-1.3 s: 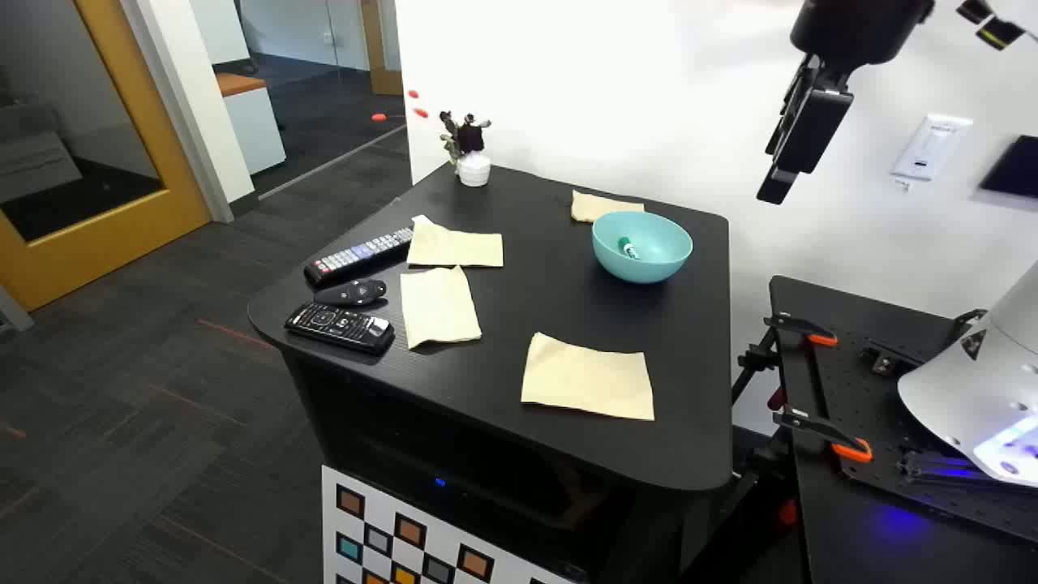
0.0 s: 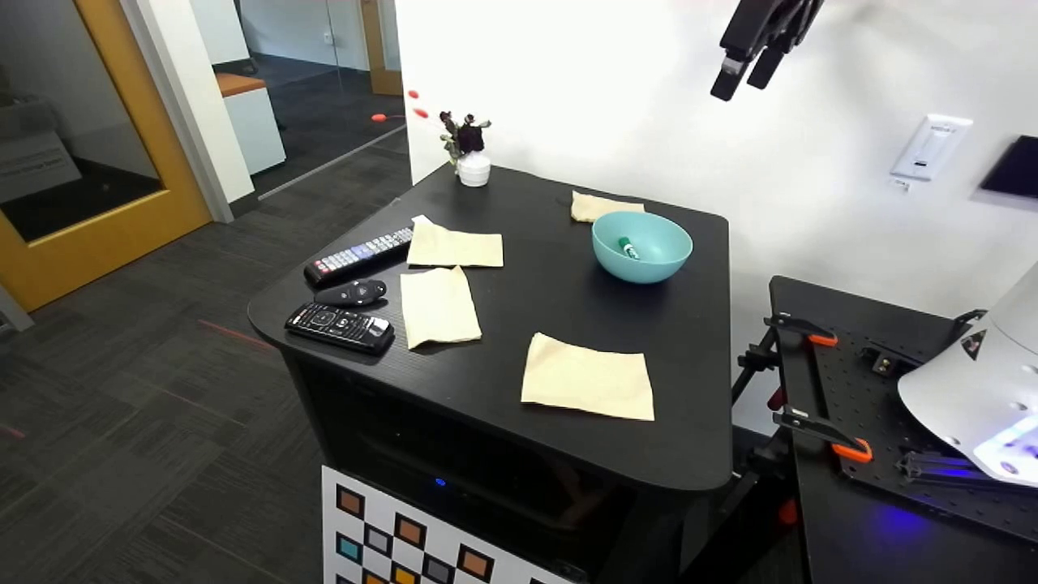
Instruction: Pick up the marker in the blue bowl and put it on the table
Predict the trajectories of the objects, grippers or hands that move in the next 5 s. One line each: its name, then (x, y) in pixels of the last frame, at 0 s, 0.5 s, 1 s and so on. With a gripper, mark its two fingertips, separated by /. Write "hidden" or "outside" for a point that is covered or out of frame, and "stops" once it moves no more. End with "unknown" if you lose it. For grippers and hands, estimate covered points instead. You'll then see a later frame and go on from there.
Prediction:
gripper: (751, 86)/(720, 97) (731, 95)/(688, 94) (695, 151)/(648, 146) (694, 180)/(646, 177) (699, 186)/(651, 183) (695, 198)/(647, 195) (682, 224)/(635, 219) (673, 236)/(628, 233) (657, 247)/(611, 247) (649, 253)/(604, 254) (635, 259)/(613, 260)

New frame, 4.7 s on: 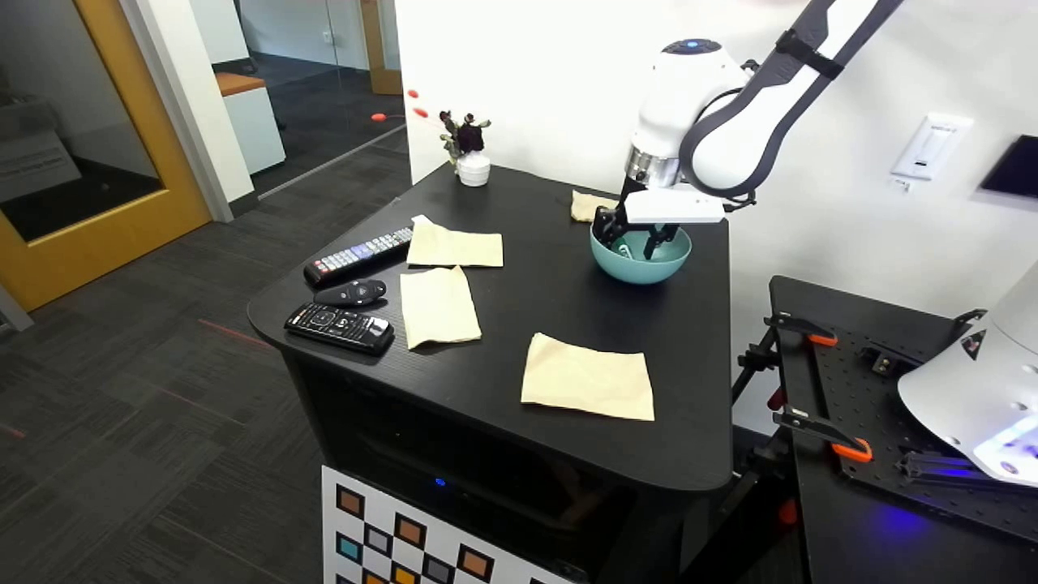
green and white marker: (631, 258) (634, 257) (634, 253) (643, 226) (644, 195) (623, 199) (594, 217) (568, 241) (545, 270) (524, 297) (524, 305)
gripper: (645, 255)/(606, 256) (629, 259)/(616, 260) (630, 254)/(620, 254) (641, 224)/(631, 224) (642, 188)/(632, 187) (626, 193)/(615, 192) (593, 203)/(581, 202) (559, 247)/(548, 249) (531, 281)/(521, 283) (523, 289)/(510, 292) (537, 272)/(495, 279)

